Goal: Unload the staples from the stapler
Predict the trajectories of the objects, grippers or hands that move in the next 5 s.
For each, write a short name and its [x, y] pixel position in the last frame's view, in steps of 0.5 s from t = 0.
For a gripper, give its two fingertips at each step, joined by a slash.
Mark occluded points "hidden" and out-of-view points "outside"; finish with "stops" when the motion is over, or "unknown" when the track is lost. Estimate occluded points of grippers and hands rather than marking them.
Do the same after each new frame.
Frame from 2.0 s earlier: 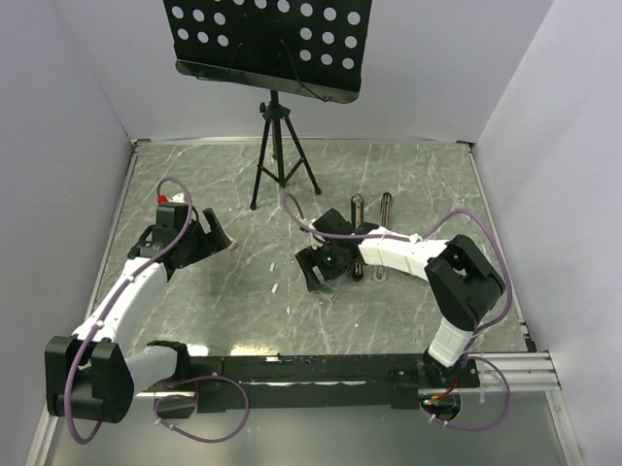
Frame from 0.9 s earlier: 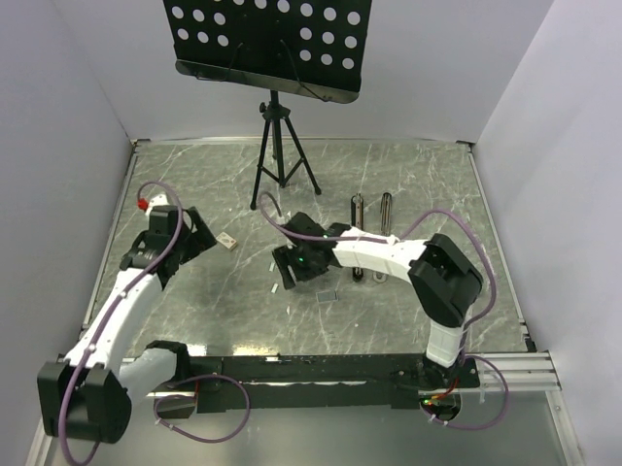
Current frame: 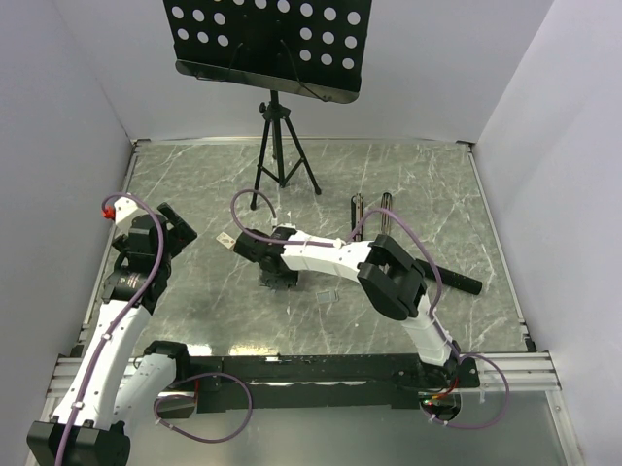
robot's left gripper: [154, 246]/[183, 225] [154, 246]/[183, 225] [154, 247]/[183, 225] [154, 247]/[183, 225] [156, 247]/[185, 225] [157, 247]/[186, 225] [167, 246]/[196, 227] [167, 246]/[197, 227] [168, 246]/[197, 227] stops
robot's right gripper: [272, 285]/[289, 286] [269, 286]/[283, 287] [272, 288]/[281, 287] [274, 288]/[280, 287] [276, 289]/[281, 288] [296, 295]/[301, 294] [323, 294]/[327, 293] [323, 292]/[328, 291] [326, 293]/[331, 292] [326, 295]/[332, 293] [323, 288]/[331, 287]

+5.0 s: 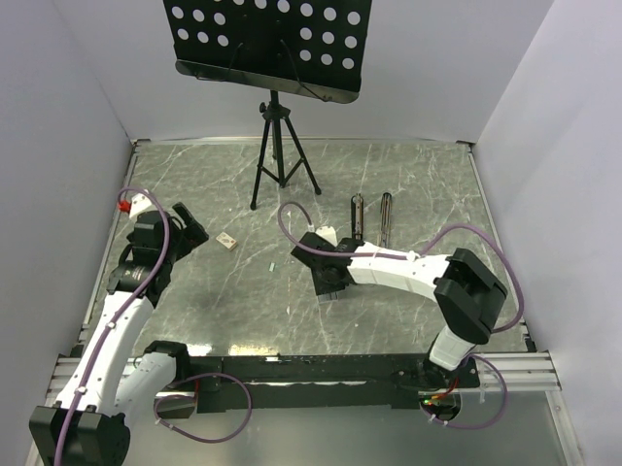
robot's left gripper: [171, 245]/[201, 227] [195, 251]/[221, 239] [171, 240]/[199, 224] [156, 241]/[184, 221] stops
robot's right gripper: [323, 289]/[331, 288] [301, 267]/[317, 266] [275, 260]/[291, 260] [265, 259]/[281, 259] [266, 264]/[280, 264] [269, 265]/[278, 264] [272, 265]/[277, 265] [284, 276]/[288, 275] [313, 287]/[317, 286] [319, 295]/[323, 293] [320, 297]/[324, 296]

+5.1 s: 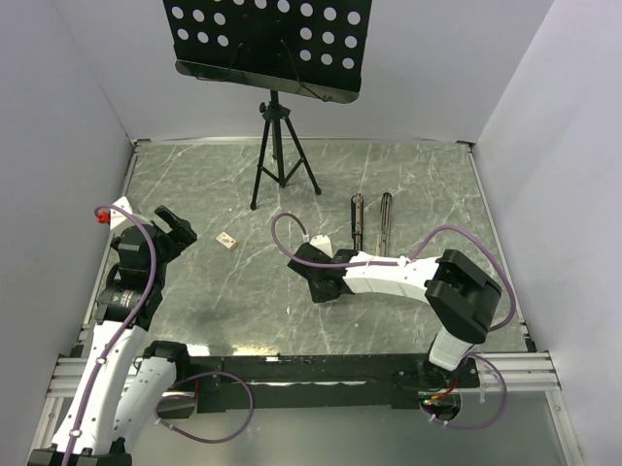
small white staple box sleeve: [226, 240] [226, 240] [226, 240] [226, 240] [226, 240] [226, 240] [226, 240] [226, 240] [229, 246] [236, 267] [245, 290]
robot's left gripper: [157, 241]/[186, 222] [157, 241]/[186, 222] [157, 241]/[186, 222] [157, 241]/[186, 222] [157, 241]/[186, 222] [178, 240]/[205, 224] [201, 218]/[203, 217] [216, 229]/[216, 229] [223, 235]/[224, 235] [232, 256]/[233, 256] [235, 281]/[237, 280]
robot's right gripper: [320, 296]/[324, 295] [321, 296]/[325, 295] [322, 295]/[327, 294] [324, 294]/[334, 292] [322, 295]/[334, 292] [312, 287]/[344, 279] [313, 286]/[345, 276] [316, 288]/[346, 278] [317, 288]/[348, 277] [320, 289]/[350, 277] [321, 285]/[347, 271]

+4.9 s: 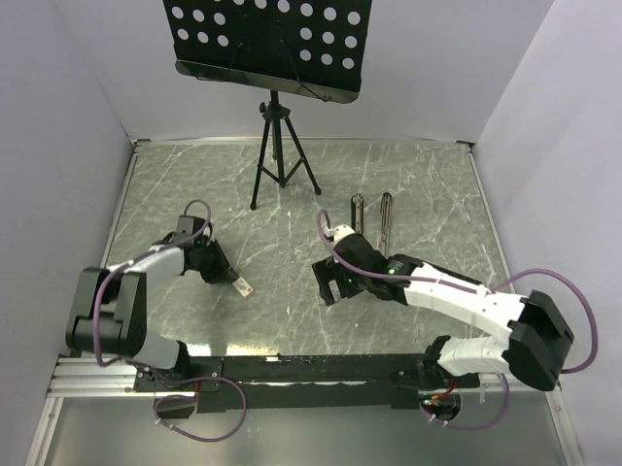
robot's left gripper: [236, 277]/[237, 276] [233, 285]/[237, 282] [198, 251]/[214, 236] [211, 269]/[216, 262] [224, 295]/[224, 295] [240, 305]/[240, 305] [253, 304]/[253, 304] [245, 269]/[247, 267] [213, 268]/[224, 256] [215, 269]/[230, 256] [216, 270]/[230, 257]
robot's right gripper: [322, 293]/[350, 279] [315, 284]/[329, 263] [324, 297]/[327, 274] [334, 306]/[335, 282] [330, 302]/[330, 281] [329, 305]/[329, 289] [324, 309]/[323, 297] [309, 312]/[308, 298] [324, 303]/[322, 282] [325, 309]/[321, 288] [325, 308]/[321, 289]

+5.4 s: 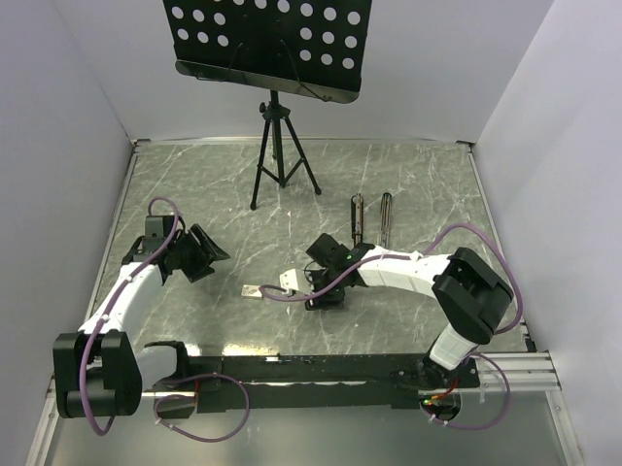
robot's left gripper: [213, 269]/[227, 256] [213, 269]/[227, 256] [218, 270]/[230, 258] [225, 279]/[234, 267] [231, 284]/[237, 276] [234, 287]/[240, 281] [238, 289]/[242, 284] [239, 289]/[243, 285] [240, 289]/[243, 286] stops
robot's right gripper: [324, 310]/[320, 292] [324, 310]/[322, 295] [318, 308]/[317, 297] [295, 307]/[295, 297] [282, 304]/[283, 294] [277, 302]/[279, 292] [274, 302]/[275, 291] [270, 299]/[271, 289] stops

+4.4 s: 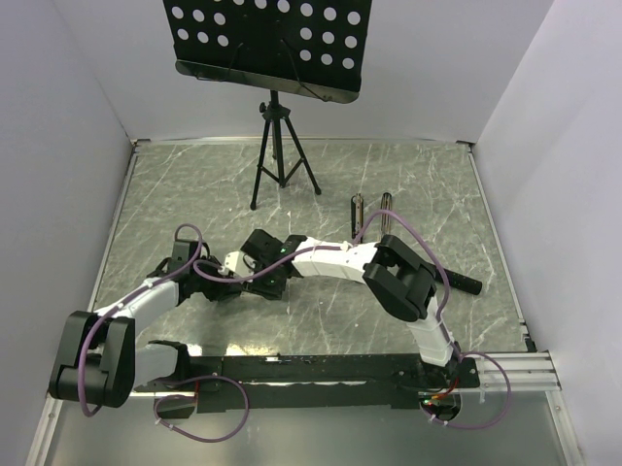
small white staple box sleeve: [252, 289] [252, 289] [252, 289] [253, 291] [255, 292] [255, 292] hidden [259, 300] stops
robot's left gripper: [241, 290]/[244, 287] [244, 292]/[247, 289] [245, 292]/[248, 289] [246, 293]/[251, 289] [249, 294]/[254, 289] [252, 295]/[258, 291] [251, 297]/[257, 292] [248, 298]/[253, 294] [248, 298]/[253, 294] [252, 299]/[257, 296] [242, 299]/[262, 287]
robot's right gripper: [268, 300]/[270, 290] [268, 300]/[269, 290] [270, 301]/[270, 292] [270, 302]/[271, 293] [272, 304]/[272, 295] [271, 305]/[272, 295] [279, 312]/[282, 294] [286, 295]/[287, 294] [292, 300]/[292, 300] [277, 301]/[277, 301] [289, 293]/[319, 284]

